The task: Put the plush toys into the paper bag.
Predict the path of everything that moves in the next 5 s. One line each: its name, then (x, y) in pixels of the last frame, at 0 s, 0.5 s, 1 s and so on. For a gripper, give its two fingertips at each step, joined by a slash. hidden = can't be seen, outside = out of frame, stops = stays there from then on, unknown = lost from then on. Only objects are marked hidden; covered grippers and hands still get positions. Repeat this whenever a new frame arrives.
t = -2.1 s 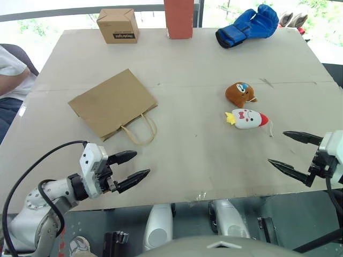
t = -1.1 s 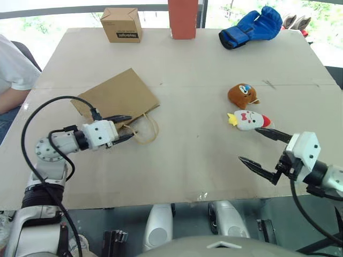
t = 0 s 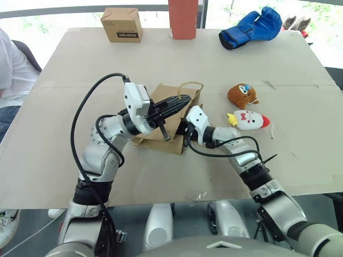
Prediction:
brown paper bag: (165, 119) (156, 109) (156, 104) (158, 100) (162, 94) (164, 95) (166, 99) (159, 107) (155, 111) stops
white rocket plush toy: (248, 119) (248, 119) (248, 119) (248, 119) (247, 119) (241, 112) (203, 100) hidden hidden hidden hidden
brown bear plush toy: (241, 95) (241, 95) (241, 95) (241, 95) (241, 95) (241, 95) (241, 95) (241, 95) (238, 93) (234, 90) (230, 87)
left gripper: (190, 96)/(191, 99) (159, 54)/(160, 56) (141, 48)/(144, 50) (152, 56)/(153, 58) (160, 66)/(162, 69) (165, 66)/(167, 69) (175, 68)/(176, 70) (177, 73)/(179, 75) (175, 76)/(176, 78) (172, 74)/(174, 76) (170, 72)/(172, 74)
right gripper: (167, 120)/(165, 124) (158, 113)/(156, 116) (160, 109)/(158, 112) (188, 105)/(185, 110) (245, 105)/(235, 119) (244, 108)/(238, 116) (202, 98)/(199, 107) (169, 100)/(168, 109) (180, 99)/(179, 107) (211, 95)/(210, 101) (242, 90)/(240, 95)

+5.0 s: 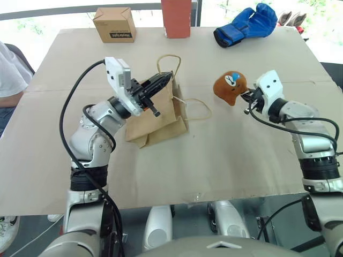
brown paper bag: (156, 112) (155, 115) (152, 120) (163, 115) (164, 106) (162, 100) (165, 101) (165, 98) (177, 97) (188, 93) (188, 93)
brown bear plush toy: (230, 87) hidden hidden hidden hidden (171, 106) (170, 109) (177, 103) (184, 97) (185, 87) (185, 87)
left gripper: (170, 72)/(172, 74) (178, 72)/(179, 75) (180, 73)/(182, 75) (189, 61)/(191, 63) (198, 67)/(199, 69) (183, 72)/(184, 74) (166, 57)/(167, 59) (161, 49)/(163, 51) (155, 53)/(157, 55) (152, 71)/(153, 74) (154, 64)/(155, 67)
right gripper: (242, 90)/(240, 95) (205, 95)/(203, 99) (167, 105)/(166, 109) (176, 110)/(175, 113) (175, 114)/(172, 118) (180, 115)/(173, 122) (215, 120)/(200, 131) (201, 122)/(199, 125) (216, 105)/(214, 108) (227, 79)/(225, 85) (249, 69)/(237, 85)

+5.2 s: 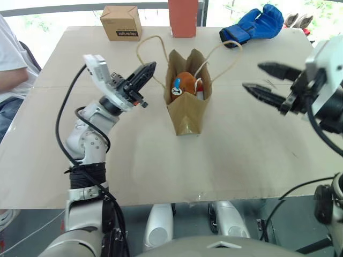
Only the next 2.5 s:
brown paper bag: (188, 93) (186, 91) (183, 88) (181, 85) (200, 89) (205, 103)
white rocket plush toy: (200, 97) (197, 92) (193, 87) (189, 81) hidden hidden
brown bear plush toy: (185, 87) (184, 84) (182, 80) (180, 76) (199, 79) (210, 97)
left gripper: (154, 62)/(156, 64) (155, 71)/(162, 75) (161, 82)/(173, 87) (167, 93)/(184, 99) (173, 89)/(177, 91) (170, 89)/(175, 102)
right gripper: (258, 65)/(242, 85) (231, 94)/(224, 104) (204, 101)/(200, 107) (177, 107)/(176, 110) (229, 119)/(216, 135) (272, 125)/(249, 150)

